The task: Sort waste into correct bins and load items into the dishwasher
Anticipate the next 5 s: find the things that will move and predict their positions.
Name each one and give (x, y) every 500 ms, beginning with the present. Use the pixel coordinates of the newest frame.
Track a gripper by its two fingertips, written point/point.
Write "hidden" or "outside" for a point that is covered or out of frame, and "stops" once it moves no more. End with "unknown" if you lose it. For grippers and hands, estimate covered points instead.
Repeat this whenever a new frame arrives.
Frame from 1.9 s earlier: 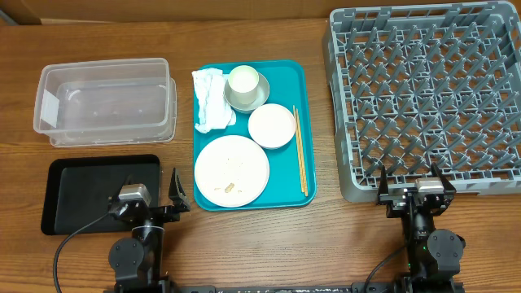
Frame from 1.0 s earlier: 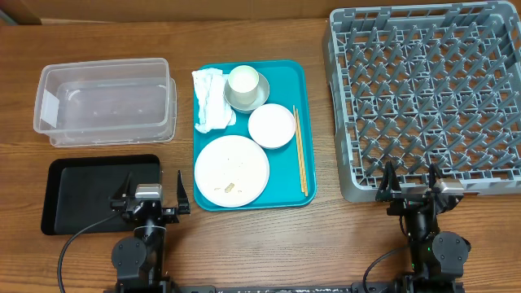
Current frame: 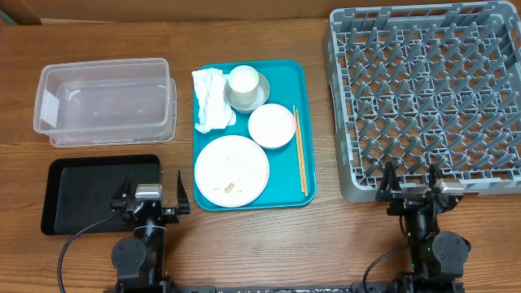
robot's left gripper: (133, 173)/(178, 172) (133, 173)/(178, 172) (133, 173)/(178, 172) (133, 173)/(178, 172) (133, 173)/(178, 172) (133, 173)/(178, 172) (135, 172)/(180, 172) (194, 171)/(228, 206) (173, 153)/(216, 185) (164, 103)/(205, 112) (173, 107)/(220, 111)

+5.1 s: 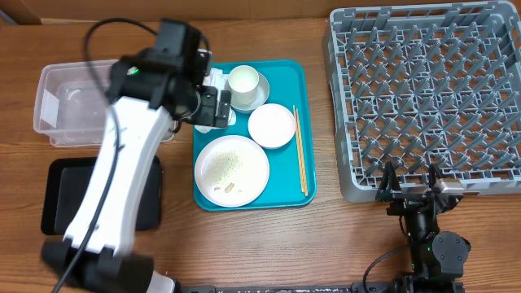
crumpled white napkin: (214, 101) (214, 101) (214, 101) (214, 99) (215, 85) (168, 54) (123, 99) (112, 124) (116, 124) stops
robot's left gripper: (180, 109)/(225, 113) (199, 116)/(225, 116) (206, 123)/(223, 123) (212, 123)/(212, 123) (215, 106)/(216, 106) (177, 72)/(177, 72) (110, 97)/(118, 87) (115, 99)/(131, 78) (171, 84)/(192, 72) (189, 88)/(212, 82) (201, 107)/(222, 103)

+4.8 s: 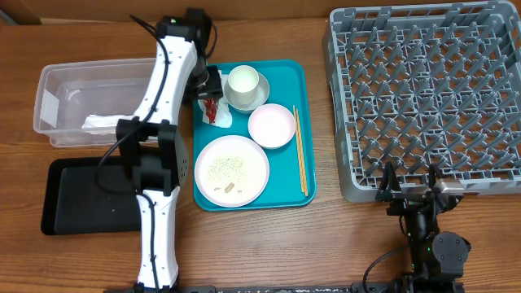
red wrapper: (209, 98) (209, 98) (209, 100) (205, 83) (142, 81) (129, 89) (132, 97) stops
white cup: (243, 84) (243, 84) (243, 84) (243, 84) (243, 84) (243, 84) (243, 84) (243, 84) (243, 84) (252, 81) (260, 78)
grey bowl: (247, 92) (247, 92) (247, 92) (247, 92) (247, 92) (247, 92) (247, 92) (247, 92) (247, 92) (254, 89) (262, 86)
robot's left gripper: (195, 105)/(217, 100) (207, 108)/(219, 106) (214, 108)/(215, 108) (211, 92)/(211, 92) (140, 75)/(141, 75) (124, 92)/(137, 77) (195, 78)/(211, 73) (208, 79)/(208, 79) (217, 90)/(217, 90) (228, 88)/(228, 88) (237, 90)/(238, 90)

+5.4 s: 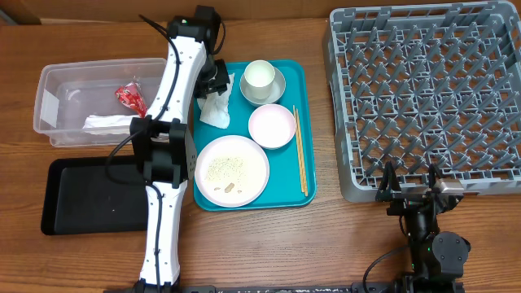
white paper napkin: (214, 100) (215, 98) (201, 81) (139, 79) (122, 104) (119, 107) stops
robot's left gripper: (208, 97)/(220, 93) (213, 107)/(214, 107) (204, 73)/(204, 73) (124, 80)/(125, 79) (118, 93)/(125, 79) (94, 79)/(105, 64) (30, 102)/(63, 64) stops
robot's right gripper: (389, 162)/(431, 164) (389, 162)/(431, 164) (389, 162)/(431, 164) (389, 162)/(431, 164) (389, 162)/(431, 164) (389, 162)/(431, 164) (389, 162)/(431, 164) (366, 171)/(395, 162) (383, 189)/(389, 163) (409, 163)/(428, 145) (387, 90)/(421, 88)

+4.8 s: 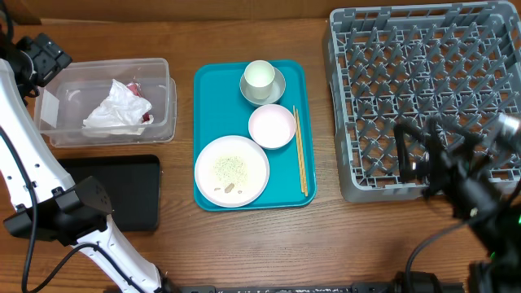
pale pink bowl: (271, 126) (271, 126) (271, 126) (271, 126) (271, 126) (271, 126) (271, 126) (276, 127) (319, 100) (371, 65) (413, 61)
robot's right gripper: (396, 117)/(428, 110) (311, 76)/(352, 74) (268, 95)/(309, 89) (233, 84)/(263, 84) (239, 108)/(263, 111) (245, 111)/(263, 114) (248, 117)/(264, 120) (256, 123)/(263, 124) (258, 118)/(258, 118) (355, 46)/(355, 46) (412, 47)/(412, 47)

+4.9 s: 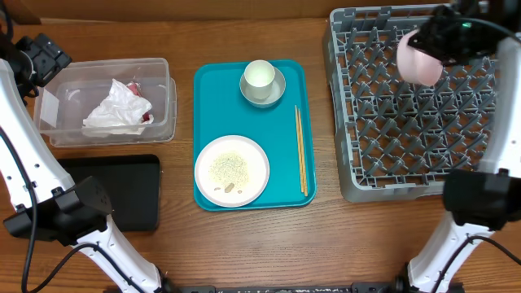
pale pink bowl: (419, 58) (388, 73) (377, 86) (379, 86) (388, 94) (395, 107) stops
robot's right gripper: (410, 44)/(410, 44) (393, 62)/(393, 63) (384, 75)/(384, 75) (388, 72)/(389, 72) (404, 75)/(404, 77) (469, 73)/(473, 83) (413, 67)/(415, 68) (405, 102)/(405, 102) (421, 118)/(421, 118) (391, 91)/(391, 91) (395, 105)/(395, 105)

